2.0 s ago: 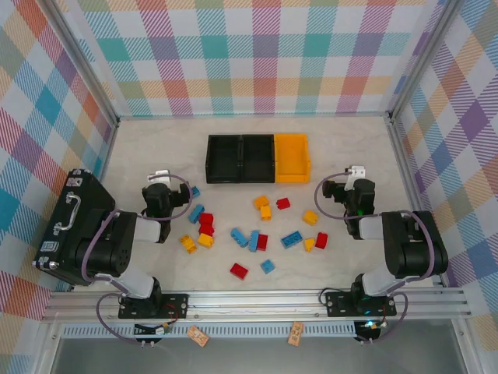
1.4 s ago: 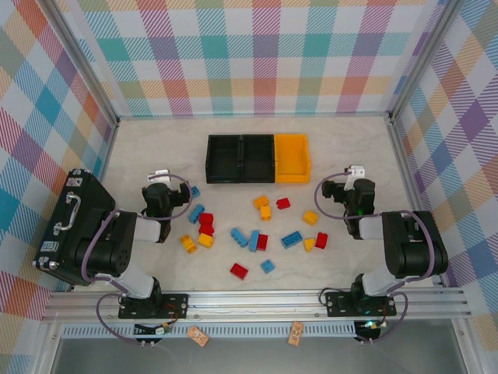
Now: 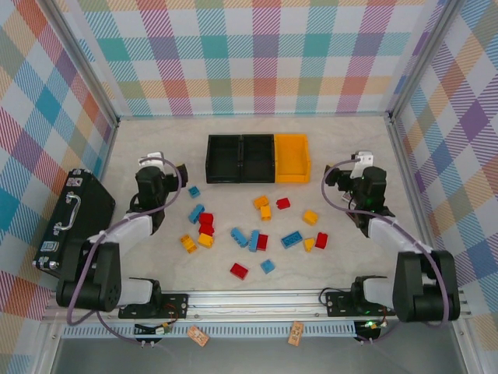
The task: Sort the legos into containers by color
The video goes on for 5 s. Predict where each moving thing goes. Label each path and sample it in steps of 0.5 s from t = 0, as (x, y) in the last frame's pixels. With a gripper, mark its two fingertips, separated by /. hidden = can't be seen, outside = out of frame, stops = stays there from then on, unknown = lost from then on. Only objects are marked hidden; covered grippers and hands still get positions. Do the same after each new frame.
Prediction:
yellow square brick: (310, 217) (310, 217) (310, 217) (310, 217) (307, 197) (301, 177) (290, 162) (288, 167) (287, 167) (287, 167) hidden
robot's left gripper: (150, 171)/(178, 166) (168, 181)/(188, 170) (194, 208)/(211, 202) (206, 220)/(224, 216) (212, 222)/(231, 220) (219, 212)/(238, 210) (220, 211)/(239, 209) (216, 210)/(236, 207) (209, 214)/(229, 210) (219, 218)/(237, 215) (221, 221)/(240, 218)
robot's right gripper: (332, 166)/(359, 166) (333, 175)/(350, 185) (308, 210)/(326, 220) (304, 214)/(319, 221) (305, 211)/(314, 215) (296, 168)/(306, 171) (287, 159)/(296, 163) (285, 159)/(299, 163) (294, 166)/(308, 170) (296, 200)/(311, 204) (280, 206)/(296, 208)

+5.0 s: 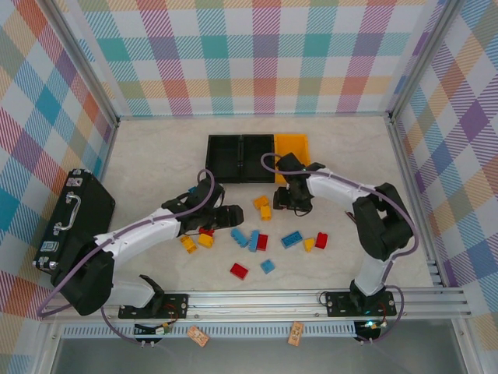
small red brick: (283, 203) (283, 203) (285, 204) (262, 197) (231, 199) hidden hidden (211, 213) (212, 212) (220, 203) (238, 183)
long blue brick: hidden hidden hidden hidden hidden hidden (196, 213) (184, 213) stops
robot's left gripper: (222, 221)/(240, 218) (218, 225)/(236, 221) (219, 224)/(237, 220) (219, 224)/(237, 220) (217, 222)/(236, 218) (212, 220)/(231, 216) (204, 211)/(225, 207) (199, 213)/(221, 209) (205, 213)/(219, 211) (212, 204)/(220, 202) (238, 176)/(245, 174)
robot's right gripper: (280, 207)/(296, 208) (276, 203)/(290, 203) (280, 203)/(289, 203) (276, 184)/(284, 184) (260, 163)/(268, 164) (261, 170)/(273, 170) (269, 190)/(282, 190) (279, 200)/(292, 201) (279, 200)/(293, 202) (279, 201)/(293, 203) (284, 203)/(298, 205)

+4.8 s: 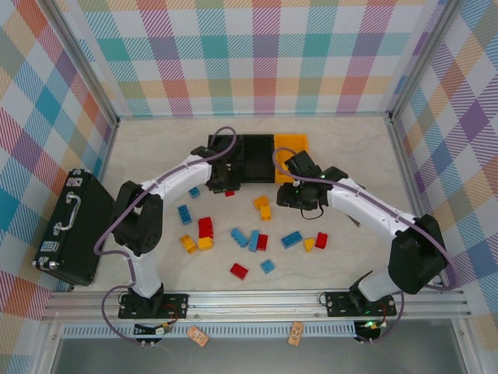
small red brick: (229, 192) (253, 170) (263, 164) (265, 164) (265, 164) (265, 164) (265, 164) (265, 164) (265, 164) (265, 164) hidden
red square brick: (205, 223) (205, 223) (205, 223) (205, 223) (205, 223) (205, 223) (206, 222) (219, 210) (242, 186) (256, 169) (254, 170)
robot's left gripper: (225, 189)/(233, 188) (249, 166)/(256, 165) (251, 161)/(264, 159) (232, 178)/(247, 176) (207, 207)/(224, 206) (193, 222)/(212, 218) (200, 225)/(212, 222) (209, 208)/(220, 206) (239, 186)/(249, 185) (253, 166)/(263, 165) (249, 164)/(263, 165)
robot's right gripper: (282, 201)/(295, 203) (289, 208)/(302, 210) (292, 209)/(305, 212) (284, 207)/(298, 210) (264, 208)/(278, 209) (254, 214)/(267, 214) (255, 213)/(269, 213) (260, 209)/(273, 209) (282, 203)/(295, 206) (287, 205)/(301, 208) (289, 206)/(303, 209)

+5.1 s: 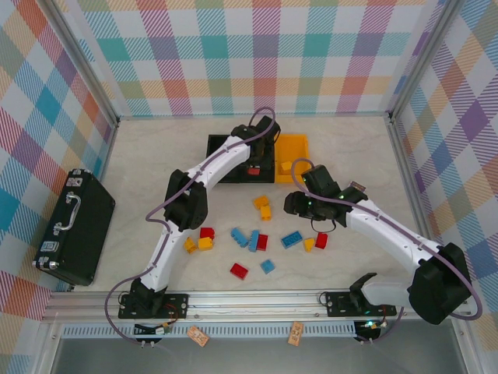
red square brick: (321, 240) (321, 240) (321, 240) (321, 240) (320, 241) (314, 222) (286, 185) (261, 159) (253, 158) (254, 151) (254, 150)
robot's left gripper: (249, 164)/(263, 165) (248, 166)/(264, 167) (245, 190)/(260, 190) (248, 212)/(263, 212) (248, 217)/(263, 217) (243, 219)/(258, 218) (226, 217)/(242, 215) (213, 219)/(229, 216) (206, 222)/(222, 218) (205, 223)/(221, 219) (214, 222)/(230, 219)
robot's right gripper: (289, 206)/(303, 209) (292, 206)/(307, 209) (300, 216)/(315, 220) (312, 227)/(329, 232) (317, 237)/(327, 241) (311, 218)/(319, 220) (283, 182)/(290, 184) (258, 158)/(265, 159) (251, 154)/(257, 155) (250, 152)/(260, 154) (266, 166)/(278, 168)

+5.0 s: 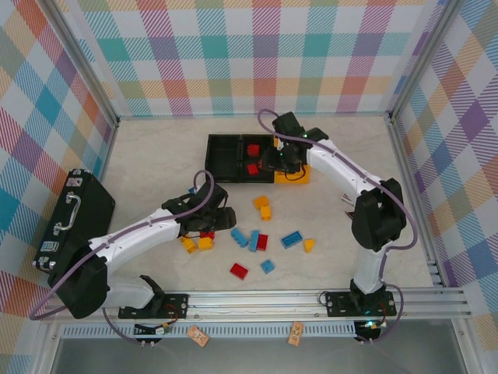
yellow square brick: (265, 213) (265, 213) (265, 213) (267, 213) (276, 201) (289, 174) (291, 165) (295, 165) hidden (299, 166) (299, 166)
robot's left gripper: (214, 222)/(230, 219) (220, 220)/(235, 217) (224, 219)/(239, 215) (222, 222)/(237, 218) (223, 221)/(238, 218) (233, 214)/(247, 211) (233, 213)/(248, 210) (233, 213)/(247, 210) (232, 213)/(246, 209) (229, 216)/(244, 213) (227, 220)/(242, 217)
robot's right gripper: (266, 167)/(278, 169) (262, 197)/(276, 197) (259, 208)/(273, 208) (263, 213)/(272, 213) (270, 203)/(278, 203) (288, 171)/(296, 172) (291, 163)/(298, 164) (292, 166)/(303, 167) (293, 164)/(306, 165) (293, 197)/(309, 199) (287, 226)/(305, 230)

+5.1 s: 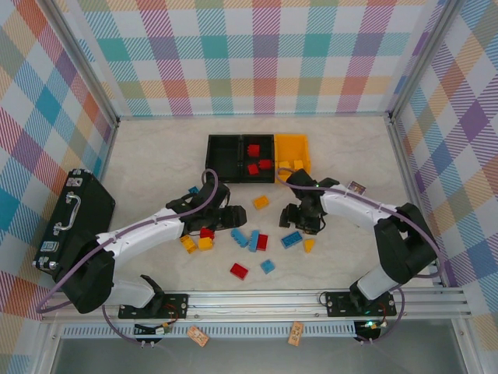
long blue brick: (292, 239) (290, 240) (288, 241) (288, 240) (275, 220) (249, 187) (230, 164) (225, 161) (227, 168) stops
robot's left gripper: (227, 220)/(242, 217) (226, 223)/(241, 221) (225, 225)/(240, 222) (225, 225)/(240, 222) (222, 223)/(237, 220) (206, 220)/(220, 214) (197, 224)/(211, 217) (194, 225)/(208, 218) (194, 225)/(208, 218) (182, 223)/(196, 214) (180, 219)/(195, 210)
robot's right gripper: (285, 227)/(302, 231) (282, 232)/(301, 236) (273, 239)/(301, 242) (277, 243)/(299, 243) (271, 226)/(289, 224) (234, 180)/(250, 179) (219, 163)/(235, 162) (215, 160)/(232, 160) (214, 160)/(233, 159) (231, 166)/(251, 164) (244, 207)/(262, 205)

